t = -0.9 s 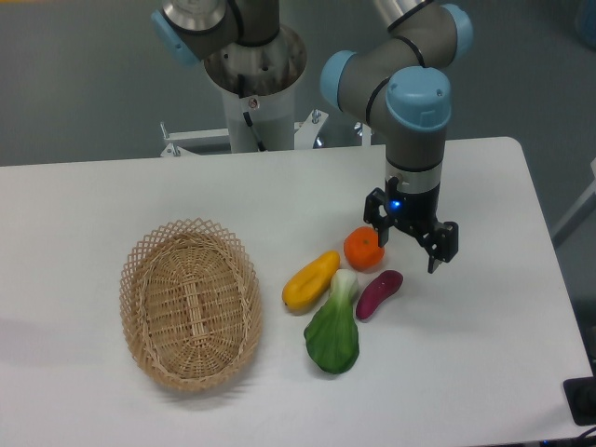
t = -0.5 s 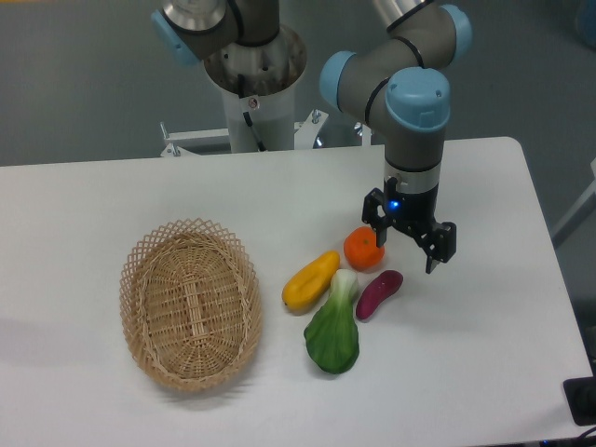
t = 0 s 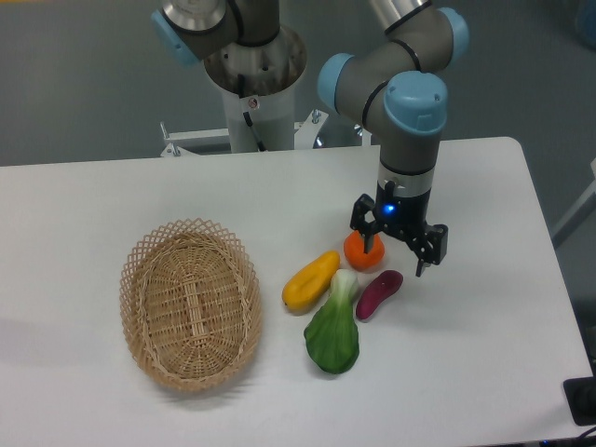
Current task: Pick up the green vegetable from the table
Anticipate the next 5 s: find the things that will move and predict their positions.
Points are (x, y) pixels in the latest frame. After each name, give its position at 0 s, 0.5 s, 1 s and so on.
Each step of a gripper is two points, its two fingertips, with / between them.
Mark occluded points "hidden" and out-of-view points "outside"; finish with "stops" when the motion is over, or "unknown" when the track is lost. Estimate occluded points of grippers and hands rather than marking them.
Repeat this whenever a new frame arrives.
green bok choy: (333, 328) (333, 328) (333, 328) (333, 328) (336, 329) (338, 329) (337, 333) (333, 337) (334, 340) (334, 344) (332, 319)
gripper: (419, 273)/(371, 252) (370, 296)/(321, 279) (353, 332)/(304, 318) (345, 336)/(297, 322) (354, 338)/(308, 325) (344, 340)/(324, 335) (344, 339)/(327, 335) (343, 337)/(329, 334) (342, 335)/(331, 333) (343, 339)/(333, 336) (338, 307)/(327, 305)

